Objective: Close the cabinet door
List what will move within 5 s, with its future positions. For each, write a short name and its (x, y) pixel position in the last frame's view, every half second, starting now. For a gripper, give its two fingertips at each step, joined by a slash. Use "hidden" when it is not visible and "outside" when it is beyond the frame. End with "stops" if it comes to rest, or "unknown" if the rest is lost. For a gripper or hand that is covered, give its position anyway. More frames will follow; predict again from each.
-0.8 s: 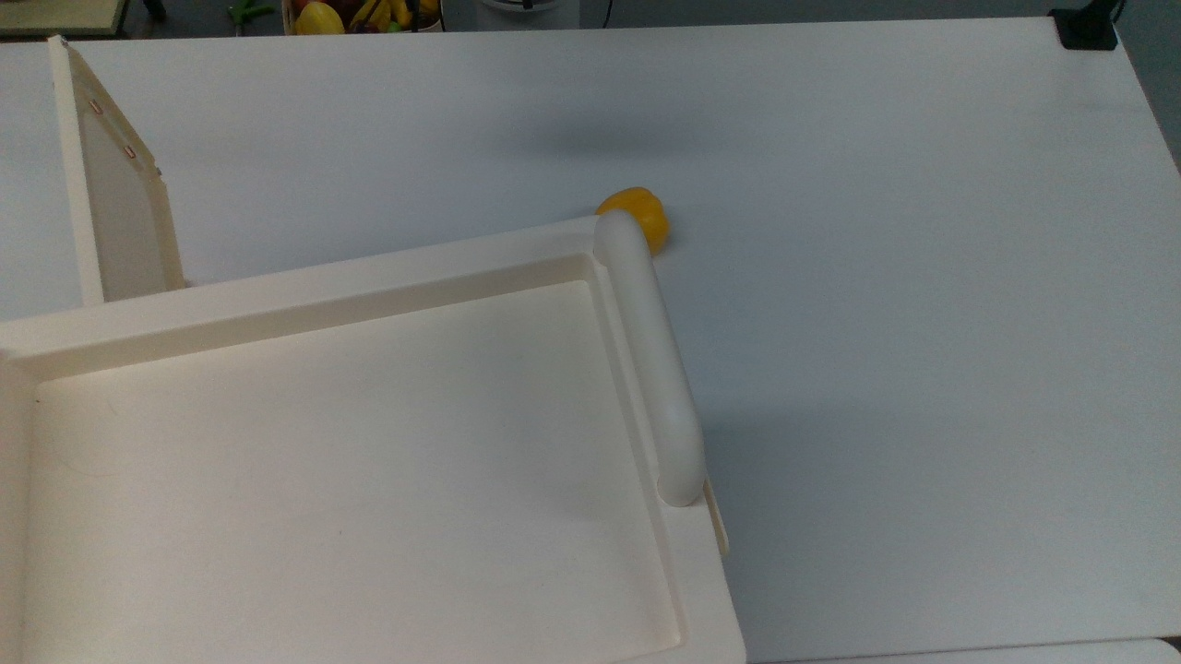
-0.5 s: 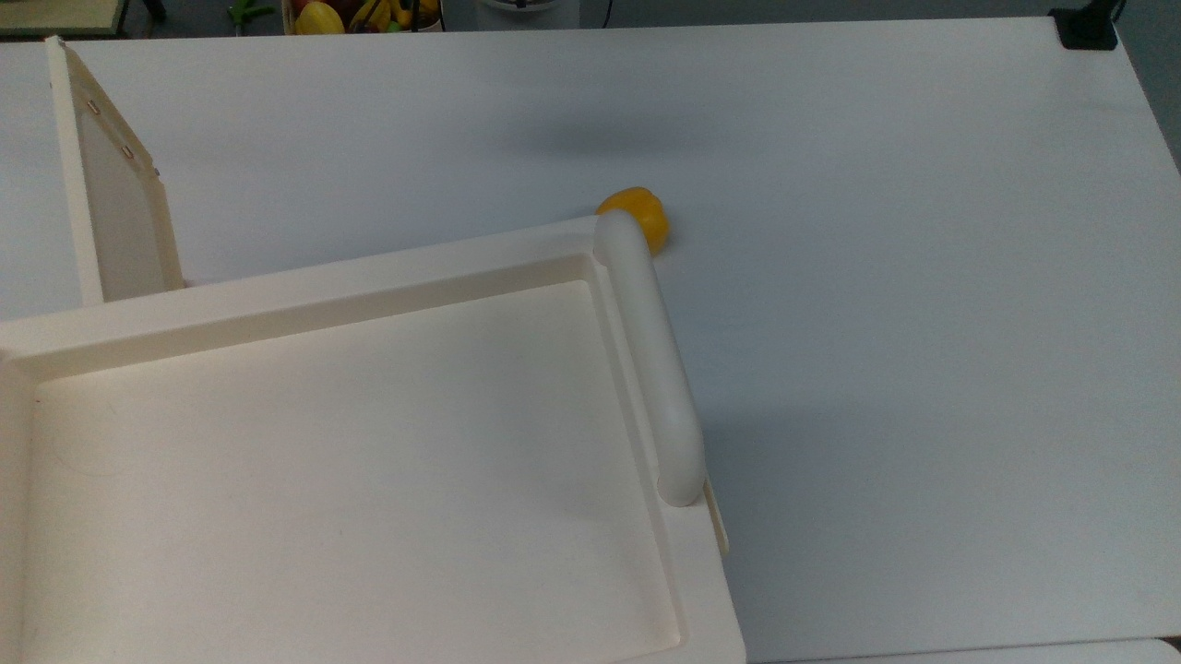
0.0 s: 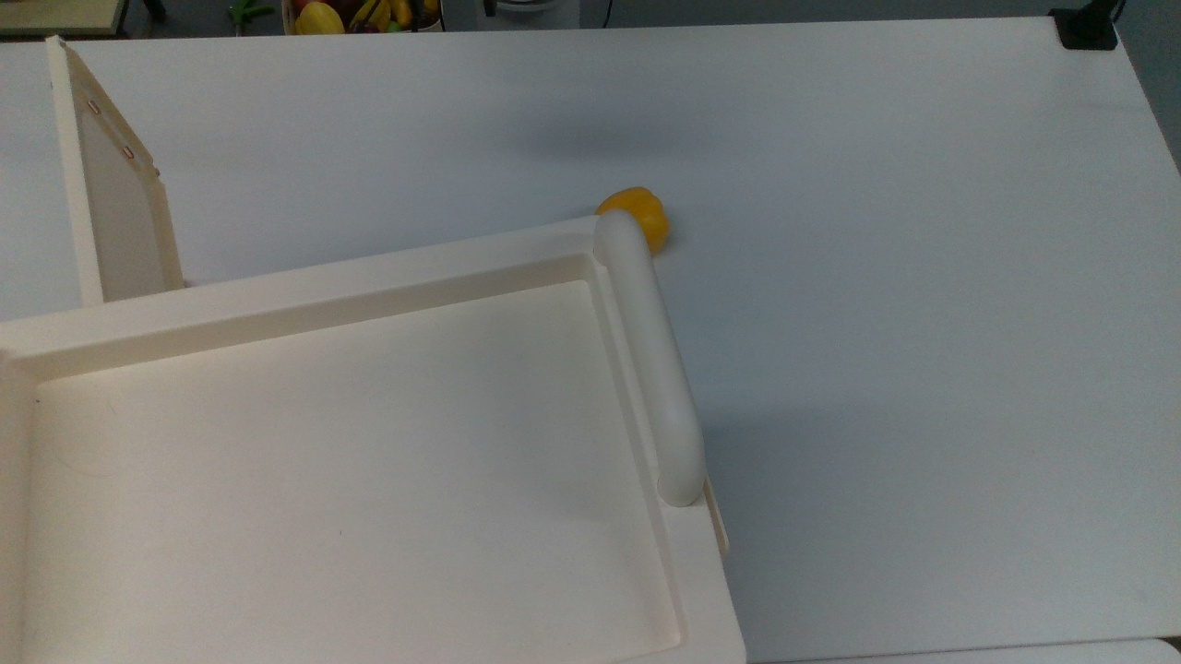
cream cabinet door: (129, 240) (129, 240) (129, 240) (129, 240) (136, 238) (150, 236) (204, 235) (275, 261) (329, 308) (342, 334) (345, 349)
black robot gripper: outside outside outside outside outside (76, 103)/(82, 99) (184, 115)/(193, 111) (308, 164)/(317, 160) (375, 232)/(382, 228) (390, 277)/(397, 275) (391, 307)/(400, 306)

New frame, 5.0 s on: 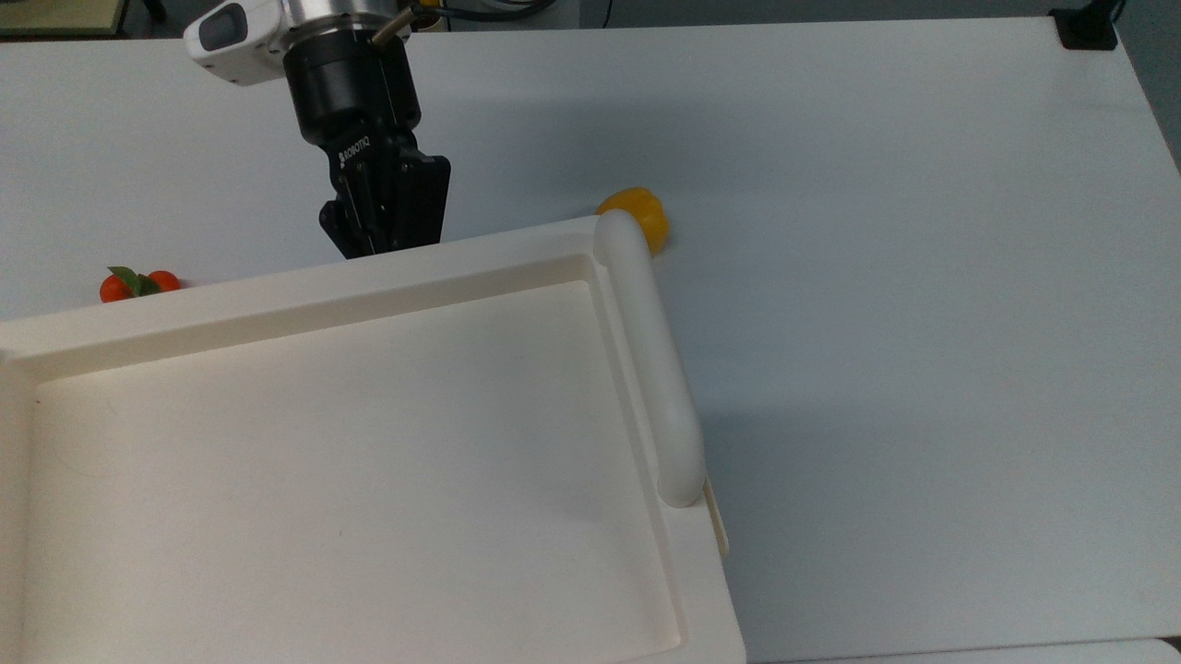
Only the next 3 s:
black robot gripper: (391, 308)/(400, 306) (390, 298)/(399, 296) (383, 278)/(397, 276) (326, 180)/(387, 175) (293, 87)/(387, 85) outside (443, 35)/(557, 29)

